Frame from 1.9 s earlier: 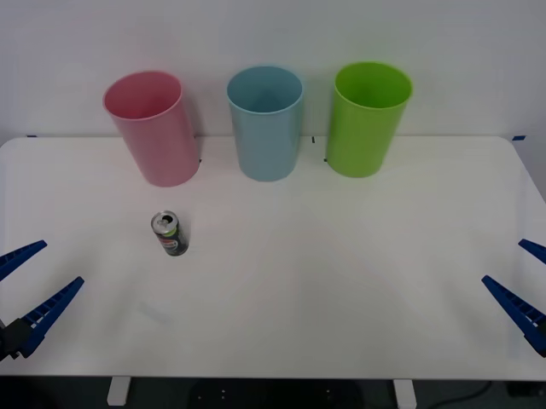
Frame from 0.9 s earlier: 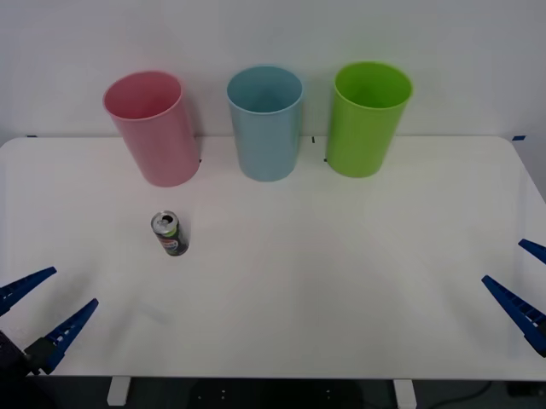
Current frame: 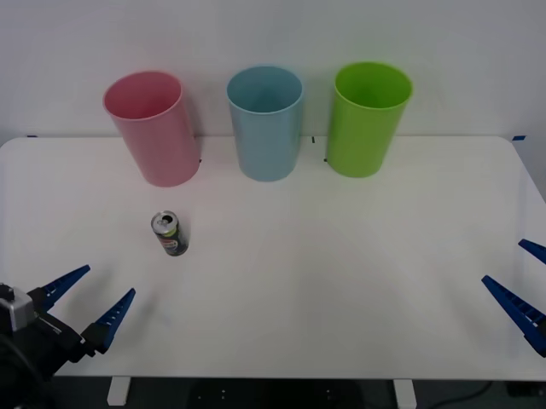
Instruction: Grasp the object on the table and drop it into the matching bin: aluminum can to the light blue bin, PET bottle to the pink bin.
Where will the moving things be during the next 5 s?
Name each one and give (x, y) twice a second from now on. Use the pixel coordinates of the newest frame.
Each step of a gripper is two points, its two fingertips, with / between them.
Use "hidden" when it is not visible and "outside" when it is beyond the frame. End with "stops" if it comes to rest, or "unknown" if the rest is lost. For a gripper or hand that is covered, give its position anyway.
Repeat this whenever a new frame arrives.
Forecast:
Pepsi aluminum can: (170, 233) (170, 233) (170, 233) (170, 233) (170, 233) (170, 233) (170, 233) (169, 230) (169, 225) (174, 198) (175, 165)
robot's left gripper: (135, 289)/(93, 268) (157, 277)/(116, 258) (174, 262)/(133, 247) (191, 252)/(150, 239) (202, 241)/(161, 229) (207, 232)/(167, 221) (205, 231)/(167, 221) (184, 226)/(176, 224) (180, 225)/(177, 224) (190, 196)/(187, 195) (188, 160)/(184, 159)

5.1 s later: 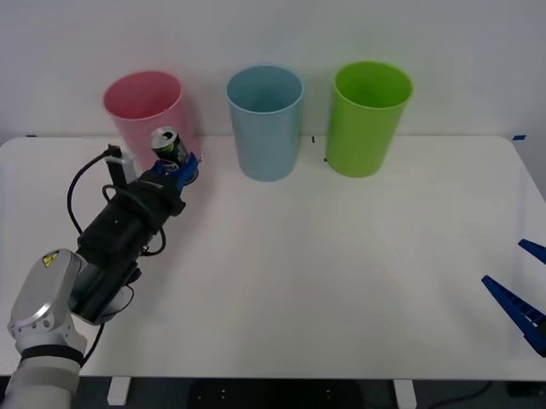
Pepsi aluminum can: (175, 156) (176, 103) (200, 61) (235, 27) (260, 20) (268, 43) (270, 89) hidden hidden hidden hidden
robot's left gripper: (189, 151)/(185, 151) (193, 98)/(190, 98) (217, 55)/(214, 55) (250, 31)/(246, 30) (278, 27)/(275, 27) (280, 28)/(275, 28) (296, 27)/(253, 27) (300, 26)/(254, 27) (265, 42)/(224, 40) (211, 73)/(174, 67) (157, 121)/(119, 105)

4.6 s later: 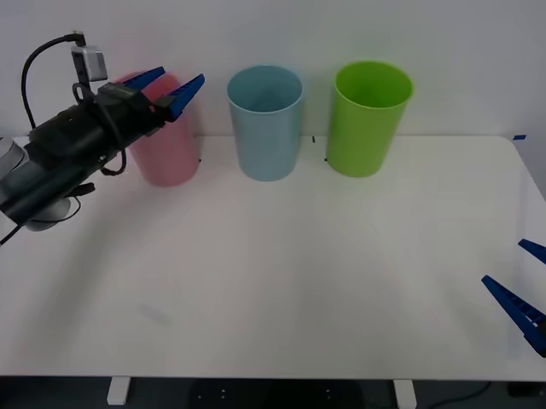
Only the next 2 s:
robot's left gripper: (197, 81)/(161, 73) (150, 131)/(112, 113) (108, 180)/(71, 152) (72, 219)/(37, 188) (56, 242)/(20, 210)

